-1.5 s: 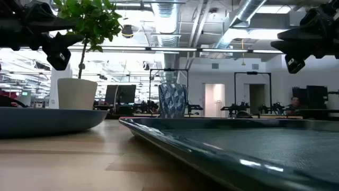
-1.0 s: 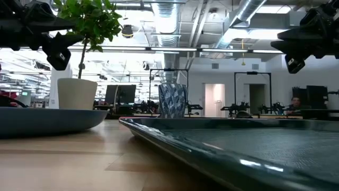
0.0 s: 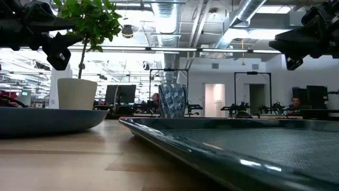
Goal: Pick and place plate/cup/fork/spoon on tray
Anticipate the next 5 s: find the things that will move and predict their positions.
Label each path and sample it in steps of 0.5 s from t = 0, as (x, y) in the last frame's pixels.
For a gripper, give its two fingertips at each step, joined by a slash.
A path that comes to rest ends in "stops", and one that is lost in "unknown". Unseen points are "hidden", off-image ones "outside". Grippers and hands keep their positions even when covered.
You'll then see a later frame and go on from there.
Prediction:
blue faceted cup: (173, 103) (173, 103) (173, 103) (173, 103) (173, 103) (173, 103) (173, 103) (173, 103) (173, 103) (179, 87) (185, 72)
robot's left gripper: (81, 38)/(75, 28) (89, 43)/(88, 34) (89, 50)/(90, 41) (90, 45)/(89, 35) (89, 25)/(87, 14) (106, 17)/outside (135, 18)/outside (158, 55)/(169, 43) (155, 94)/(168, 87) (158, 94)/(163, 92) (168, 83)/(168, 83)
robot's right gripper: (276, 37)/(270, 45) (275, 26)/(270, 36) (275, 25)/(270, 36) (275, 19)/(270, 30) (276, 6)/(271, 18) outside/(274, 3) (266, 17)/(269, 30) (278, 51)/(287, 56) stops

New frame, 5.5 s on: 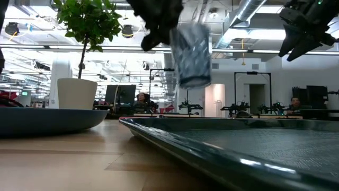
blue faceted cup: (191, 56) (227, 39) (247, 48) (198, 73) (176, 84) (168, 90) (166, 91) (165, 88) (164, 87) (159, 92) (159, 92)
robot's left gripper: (186, 49)/(186, 49) (214, 42)/(214, 42) (236, 43)/(236, 43) (187, 57)/(187, 57) (164, 74)/(164, 74) (156, 77)/(156, 77) (155, 79)/(155, 79) (148, 84)/(152, 82) (147, 79)/(154, 76) (146, 64)/(153, 60) (137, 46)/(141, 47)

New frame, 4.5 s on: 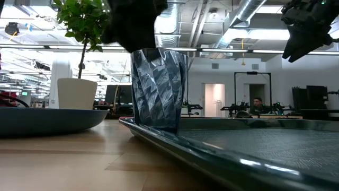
fork with red handle: (141, 118) (141, 118) (141, 118) (141, 118) (141, 118) (142, 116) hidden (176, 15) stops
robot's left gripper: (146, 64)/(153, 60) (137, 46)/(141, 47) (146, 82)/(150, 83) (141, 103)/(145, 103) (140, 119)/(144, 120) (140, 123)/(140, 123) (150, 94)/(150, 95) (166, 38)/(166, 39) (169, 13)/(169, 15) stops
robot's right gripper: (283, 57)/(290, 61) (278, 54)/(285, 59) (279, 54)/(285, 59) (279, 54)/(285, 59) (278, 53)/(285, 59) (278, 53)/(284, 58) (275, 51)/(282, 57) (247, 24)/(254, 37) (222, 2)/(224, 20) (219, 2)/(222, 19) (208, 8)/(211, 25)

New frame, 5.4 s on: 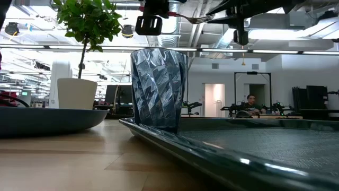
fork with red handle: (177, 15) (179, 18) (215, 41) (304, 71) hidden (333, 86) (333, 99) (331, 114) (331, 122) (330, 126) (328, 126)
robot's left gripper: (167, 16)/(167, 17) (177, 11)/(177, 20) outside outside outside outside outside outside outside stops
robot's right gripper: (209, 13)/(210, 21) (210, 18)/(210, 18) (235, 29)/(235, 29) (297, 51)/(297, 52) outside (329, 67)/(329, 67) (315, 83)/(315, 83) (298, 99)/(297, 99) (305, 110)/(303, 111) (297, 111)/(294, 112) (291, 113)/(283, 114)

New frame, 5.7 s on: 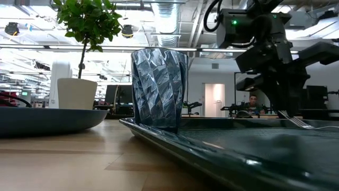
fork with red handle: (326, 127) (326, 129) (327, 131) (328, 132) (329, 133) stops
robot's left gripper: outside outside outside outside outside outside outside outside (157, 6)/(166, 1) (159, 39)/(167, 37) (152, 58)/(159, 57)
robot's right gripper: (293, 113)/(285, 114) (304, 124)/(296, 125) (296, 121)/(285, 122) (306, 121)/(289, 121) (308, 121)/(291, 121) (316, 121)/(297, 121) (315, 120)/(299, 120) (282, 101)/(271, 102) (225, 84)/(226, 84) (222, 97)/(222, 96) (224, 112)/(220, 111)

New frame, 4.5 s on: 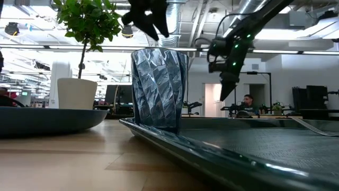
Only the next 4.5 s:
robot's left gripper: (159, 41)/(167, 39) (151, 59)/(159, 58) (150, 62)/(158, 62) (151, 62)/(159, 61) (163, 57)/(172, 53) (202, 16)/outside outside outside outside outside
robot's right gripper: (221, 98)/(222, 97) (225, 112)/(220, 111) (228, 119)/(223, 118) (230, 119)/(230, 119) (224, 80)/(224, 80) outside outside outside outside outside

